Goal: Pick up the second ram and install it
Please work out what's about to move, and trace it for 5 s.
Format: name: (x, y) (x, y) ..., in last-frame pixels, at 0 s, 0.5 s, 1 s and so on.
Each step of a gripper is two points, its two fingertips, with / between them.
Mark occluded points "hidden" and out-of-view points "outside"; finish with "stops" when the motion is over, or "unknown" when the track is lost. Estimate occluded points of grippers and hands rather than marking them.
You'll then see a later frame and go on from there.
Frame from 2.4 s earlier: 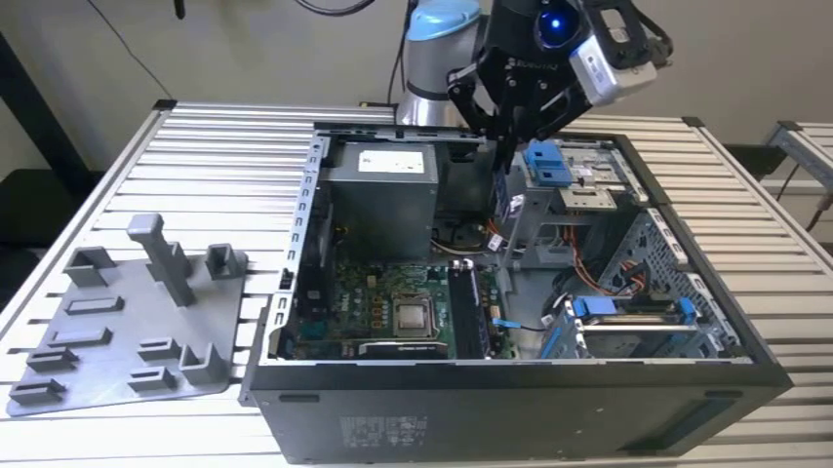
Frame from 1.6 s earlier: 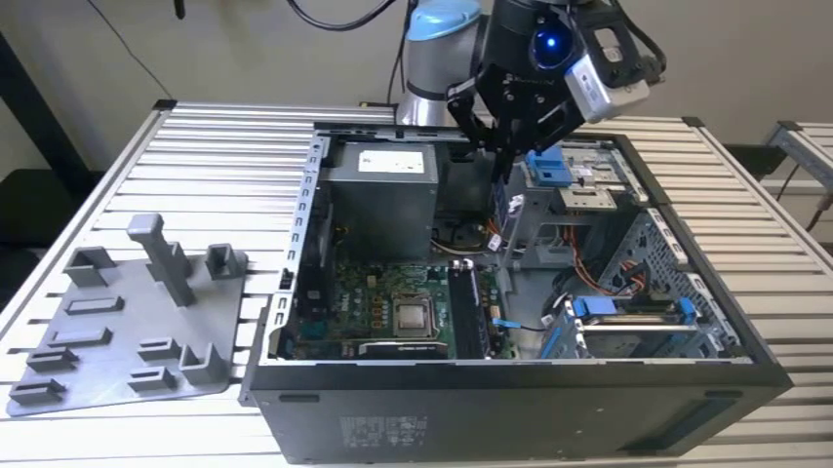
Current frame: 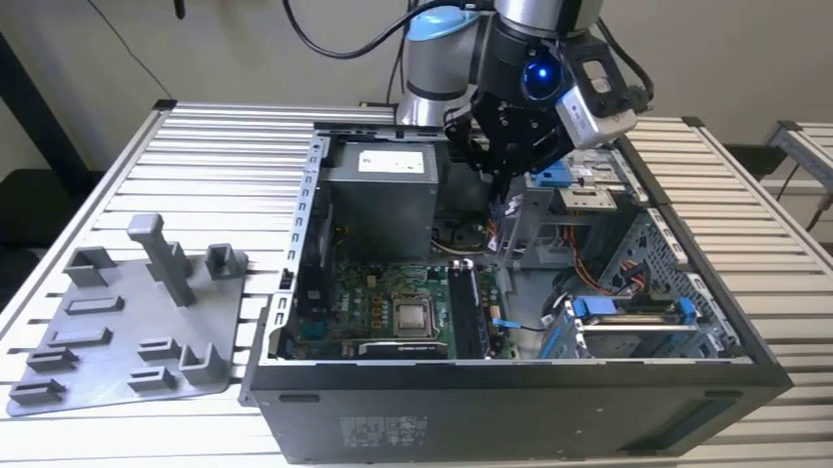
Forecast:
RAM stick: (497, 226) (496, 232) (495, 238) (493, 244) (493, 249) (492, 254) (491, 258) (489, 264) (486, 270) stops
gripper: (497, 196)/(493, 196) (496, 202)/(492, 202) (494, 208)/(490, 208) (493, 215)/(489, 214) (492, 221)/(488, 221) (491, 225)/(487, 225) (489, 229)/(486, 229) (487, 235)/(483, 235) (484, 244)/(480, 244) stops

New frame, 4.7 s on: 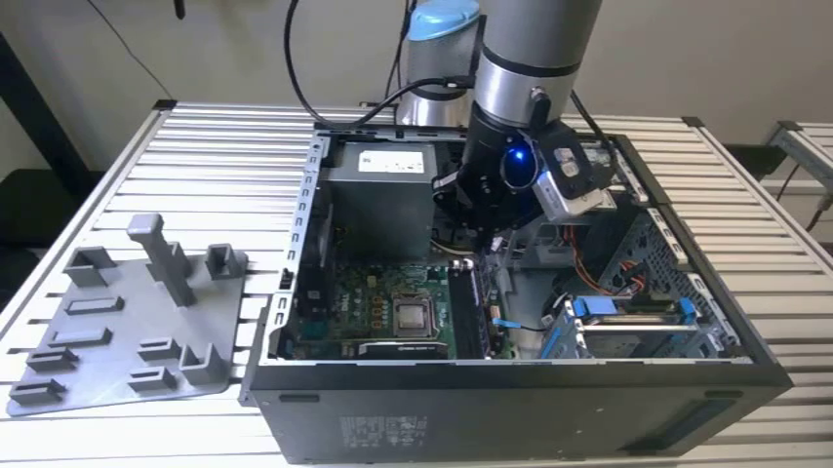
RAM stick: (484, 274) (483, 276) (481, 278) (479, 281) (475, 286) (472, 291) (470, 295) (470, 299) (470, 302) stops
gripper: (483, 246)/(479, 246) (483, 246)/(479, 246) (482, 248)/(478, 248) (477, 254)/(473, 254) (471, 259)/(468, 259) (469, 264)/(466, 264) (468, 268)/(465, 268) (468, 272)/(465, 272) (468, 277)/(464, 277) (468, 283)/(464, 283) (468, 288)/(464, 288)

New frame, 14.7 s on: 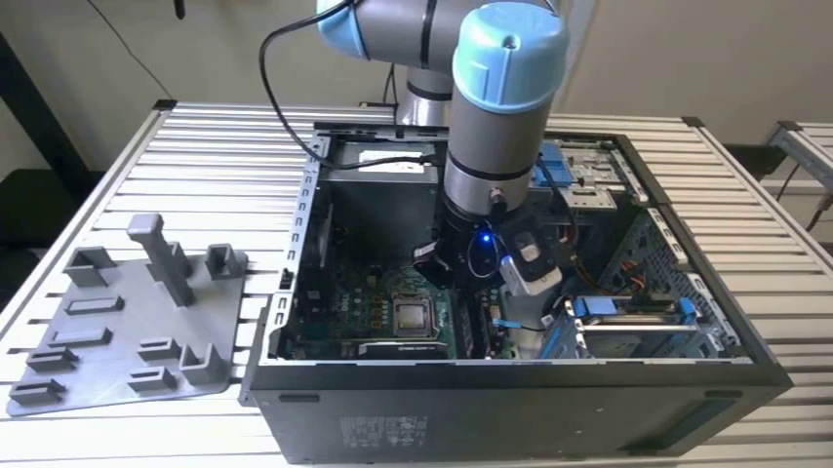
gripper: (469, 300)/(460, 301) (471, 293)/(461, 293) (474, 282)/(464, 283) stops

